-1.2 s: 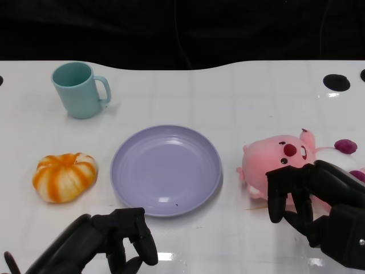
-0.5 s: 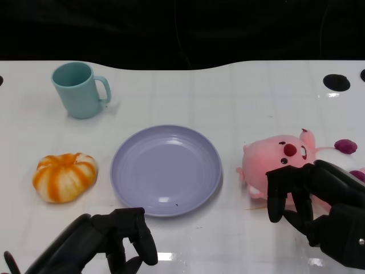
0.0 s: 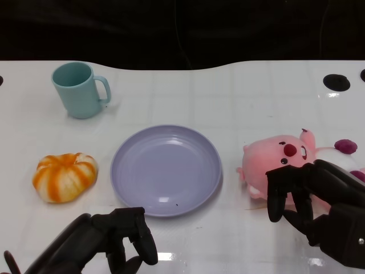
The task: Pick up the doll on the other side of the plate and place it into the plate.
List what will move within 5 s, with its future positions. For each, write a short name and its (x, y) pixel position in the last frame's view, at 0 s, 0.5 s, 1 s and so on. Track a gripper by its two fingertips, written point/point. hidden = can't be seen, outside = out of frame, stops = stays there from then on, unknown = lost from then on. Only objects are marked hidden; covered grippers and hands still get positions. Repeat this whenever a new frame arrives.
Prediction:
pink plush doll: (300, 170) (300, 170) (300, 170) (300, 170) (300, 170) (298, 169) (294, 167) (290, 166) (285, 156) (280, 145) (244, 140)
left gripper: (140, 258)/(153, 263) (140, 258)/(153, 263) (139, 258)/(152, 263) (140, 259)/(153, 265) (141, 260)/(154, 266) (141, 261)/(154, 267) (143, 263)/(156, 268) (145, 264)/(159, 269) (145, 263)/(158, 269) (144, 263)/(157, 268) (151, 265)/(164, 270)
right gripper: (284, 211)/(275, 220) (267, 207)/(243, 197) (267, 199)/(245, 151) (282, 191)/(264, 121) (292, 189)/(272, 119) (285, 182)/(265, 124) (273, 171)/(256, 127) (269, 166)/(253, 132) (264, 162)/(251, 124) (259, 158)/(250, 116) (225, 154)/(214, 111)

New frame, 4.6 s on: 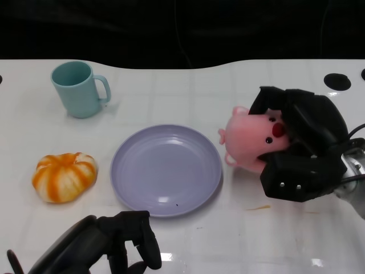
pink plush doll: (279, 143) (235, 139) (192, 135) (170, 140) (163, 151) (169, 153) stops
left gripper: (144, 263)/(157, 268) (153, 266)/(165, 271) (161, 269)/(174, 273) (166, 270)/(178, 273) (167, 271)/(180, 273) (167, 268)/(180, 273) (163, 265)/(177, 272) (160, 264)/(174, 271) (159, 263)/(172, 269) (155, 262)/(168, 268) (148, 264)/(161, 269)
right gripper: (258, 158)/(250, 115) (217, 154)/(205, 110) (177, 149)/(160, 105) (158, 154)/(136, 106) (152, 164)/(125, 111) (155, 159)/(127, 98) (179, 162)/(149, 96) (213, 175)/(186, 127) (262, 186)/(246, 185) (291, 207)/(281, 219) (286, 213)/(278, 225)

